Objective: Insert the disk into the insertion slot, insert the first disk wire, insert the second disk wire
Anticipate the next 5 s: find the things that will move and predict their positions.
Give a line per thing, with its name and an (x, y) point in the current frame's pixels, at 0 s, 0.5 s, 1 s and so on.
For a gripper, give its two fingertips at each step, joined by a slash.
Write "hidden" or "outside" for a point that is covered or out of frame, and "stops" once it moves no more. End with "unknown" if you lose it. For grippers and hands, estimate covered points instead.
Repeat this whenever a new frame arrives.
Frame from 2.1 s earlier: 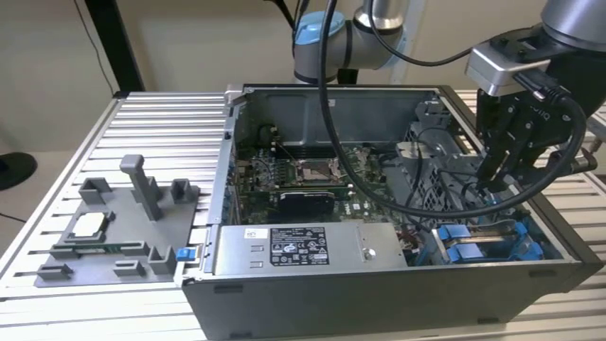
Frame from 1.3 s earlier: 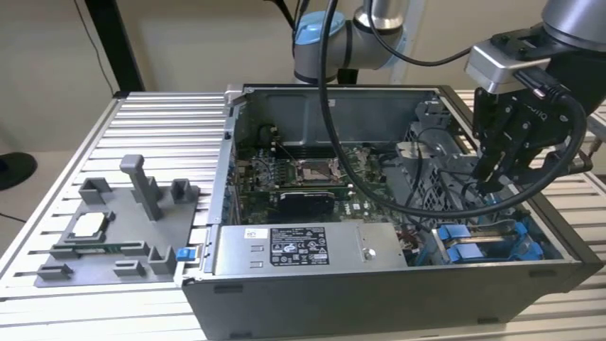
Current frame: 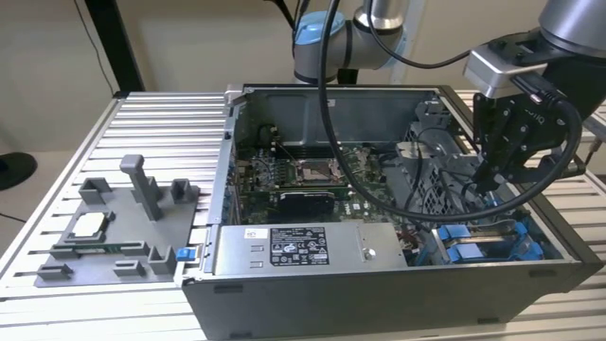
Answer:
gripper: (484, 180)/(484, 180) (484, 180)/(484, 180) (484, 180)/(484, 180) (484, 182)/(484, 182) (485, 184)/(485, 184) (487, 186)/(487, 186) (490, 190)/(490, 190) (493, 198)/(493, 198) (494, 202)/(494, 202) stops

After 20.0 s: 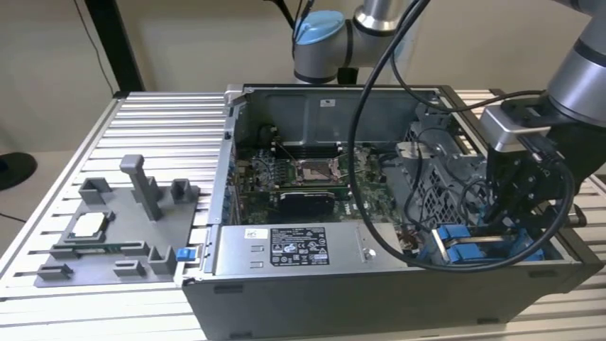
gripper: (492, 224)/(492, 224) (492, 224)/(492, 224) (492, 224)/(492, 224) (499, 216)/(499, 216) (507, 204)/(507, 204) (517, 192)/(517, 192) (520, 189)/(520, 189) (520, 188)/(520, 188) (526, 188)/(526, 188) (533, 188)/(533, 188) (535, 187)/(535, 187)

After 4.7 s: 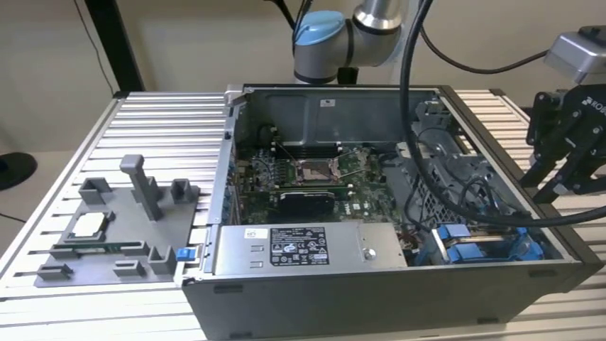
gripper: (535, 188)/(535, 188) (535, 187)/(535, 187) (528, 173)/(550, 197) (519, 154)/(570, 210) (520, 154)/(571, 210) (526, 155)/(578, 210) (527, 159)/(578, 215) (529, 166)/(582, 225) (533, 172)/(586, 233) (536, 176)/(590, 239) (536, 177)/(591, 239)

